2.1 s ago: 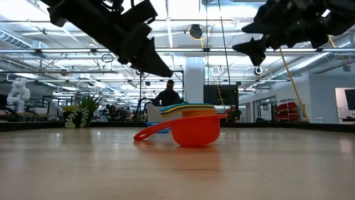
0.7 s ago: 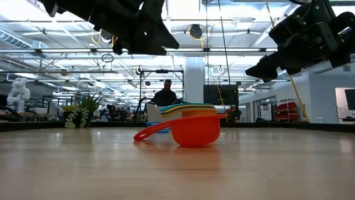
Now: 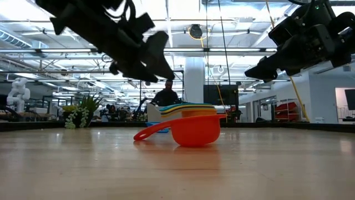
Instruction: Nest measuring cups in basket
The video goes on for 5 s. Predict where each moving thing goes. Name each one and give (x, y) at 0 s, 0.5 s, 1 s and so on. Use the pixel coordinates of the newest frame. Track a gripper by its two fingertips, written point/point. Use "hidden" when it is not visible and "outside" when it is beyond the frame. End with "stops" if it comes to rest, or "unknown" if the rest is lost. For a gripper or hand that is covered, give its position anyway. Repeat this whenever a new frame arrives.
stack of orange, yellow, green and blue measuring cups: (196, 116) (196, 116) (196, 116) (196, 116) (197, 116) (198, 116) (199, 116) (203, 116) (206, 115) stops
robot's left gripper: (159, 80)/(174, 78) (164, 99)/(179, 97) (169, 92)/(185, 86) (165, 87)/(181, 81) (164, 90)/(180, 84) (185, 101)/(205, 103) (180, 97)/(198, 101) (175, 110)/(192, 113) (179, 86)/(192, 89) (183, 96)/(187, 98) (184, 109)/(188, 112)
robot's right gripper: (258, 63)/(246, 72) (252, 68)/(244, 75) (252, 68)/(244, 75) (252, 67)/(244, 75) (252, 67)/(244, 75) (255, 64)/(245, 73) (259, 68)/(248, 77) (259, 69)/(248, 77) (259, 69)/(248, 78) (260, 70)/(249, 79) (261, 74)/(251, 82)

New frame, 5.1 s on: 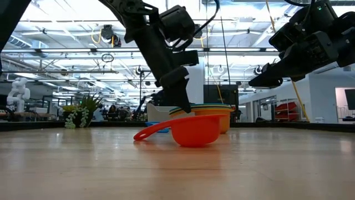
robot's left gripper: (184, 108)/(188, 112) (178, 112)/(183, 114) (180, 113)/(183, 114) (179, 112)/(188, 113) (143, 91)/(150, 93) (138, 82)/(143, 85) (142, 73)/(147, 76) (146, 83)/(149, 80) (148, 103)/(143, 105) (131, 129)/(110, 144) (136, 110)/(113, 121)
robot's right gripper: (261, 74)/(250, 82) (262, 74)/(251, 82) (261, 73)/(250, 81) (261, 73)/(250, 81) (265, 57)/(251, 70) (280, 42)/(262, 59) (267, 15)/(256, 34) outside/(262, 10) outside/(265, 11) (271, 16)/(261, 41) (264, 21)/(258, 46)

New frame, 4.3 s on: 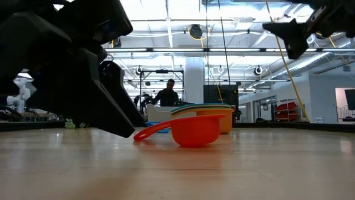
red measuring cup: (190, 130) (190, 130) (190, 130) (190, 130) (190, 130) (190, 130) (190, 130) (191, 130) (192, 130) (195, 128) (200, 117)
robot's left gripper: (142, 121)/(132, 130) (129, 109)/(105, 119) (122, 129)/(97, 145) (128, 129)/(103, 143) (144, 125)/(118, 135) (149, 130)/(125, 140) (164, 133)/(141, 143) (162, 137)/(141, 143) (153, 139)/(140, 143) (155, 135)/(150, 138) (157, 132)/(152, 134)
robot's right gripper: outside/(263, 25) (266, 21)/(259, 45) (268, 30)/(261, 55) (269, 33)/(261, 56) (269, 33)/(262, 57) (269, 34)/(262, 58) (269, 32)/(261, 56) (269, 32)/(261, 56) (269, 32)/(261, 56) (255, 20)/(249, 42) (246, 48)/(232, 37)

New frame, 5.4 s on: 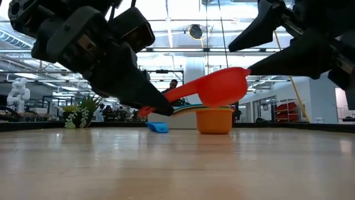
red measuring cup: (210, 89) (217, 69) (217, 64) (215, 62) (214, 64) (214, 65) (214, 63) (215, 62) (214, 64) (212, 59) (210, 44)
robot's left gripper: (170, 111)/(165, 105) (178, 95)/(173, 85) (183, 91)/(178, 79) (181, 95)/(176, 84) (183, 96)/(178, 86) (179, 99)/(171, 89) (179, 97)/(171, 87) (180, 96)/(172, 85) (179, 96)/(171, 85) (188, 86)/(182, 72) (166, 55)/(159, 48)
robot's right gripper: (249, 69)/(232, 49) (261, 65)/(241, 41) (251, 53)/(242, 38) (250, 52)/(242, 40) (253, 52)/(245, 39) (250, 45)/(245, 38) (253, 47)/(249, 41) (247, 52)/(242, 46) (245, 49)/(245, 49) (245, 52)/(245, 52) (241, 31)/(241, 31)

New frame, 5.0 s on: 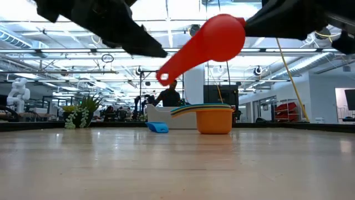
red measuring cup: (210, 44) (217, 32) (209, 39) (203, 29) (205, 20) (201, 27) (201, 20) (201, 19) (201, 13) (201, 3) (201, 3)
robot's left gripper: (166, 55)/(159, 48) (134, 69)/(132, 70) (126, 62)/(124, 64) (133, 51)/(135, 54) (141, 26)/(146, 26) (147, 19)/(153, 16) (149, 17)/(155, 14) (164, 19)/(172, 18) (174, 13)/(181, 11) (178, 4)/(182, 0) (177, 4)/(182, 1)
robot's right gripper: (241, 31)/(241, 31) (247, 22)/(247, 22) (235, 31)/(235, 31) (226, 25)/(226, 25) (228, 19)/(228, 19) (222, 24)/(222, 24) (222, 18)/(222, 18) (222, 19)/(222, 19) (222, 11)/(222, 11) (223, 4)/(223, 4) (223, 4)/(223, 4)

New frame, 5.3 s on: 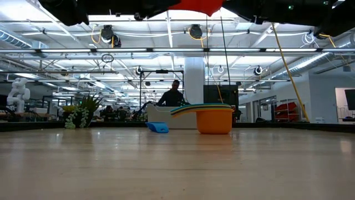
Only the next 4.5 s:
red measuring cup: (201, 2) (201, 2) (201, 3) (201, 12) (201, 27) (206, 51) (205, 62) (205, 74) (206, 86) (207, 89)
robot's left gripper: (176, 3)/outside (178, 3)/(180, 1) (177, 3)/(178, 3) outside outside (180, 40)/(180, 40) (182, 48)/(182, 48) (188, 62)/(188, 62) (185, 75)/(185, 75) (186, 72)/(186, 72)
robot's right gripper: (223, 4)/(223, 4) (223, 4)/(223, 4) (223, 5)/(223, 5) (225, 12)/(225, 14) (243, 32)/(244, 39) (250, 41)/(251, 46) (251, 46)/(254, 49) (249, 41)/(252, 44) (248, 35)/(251, 38) (248, 35)/(251, 38)

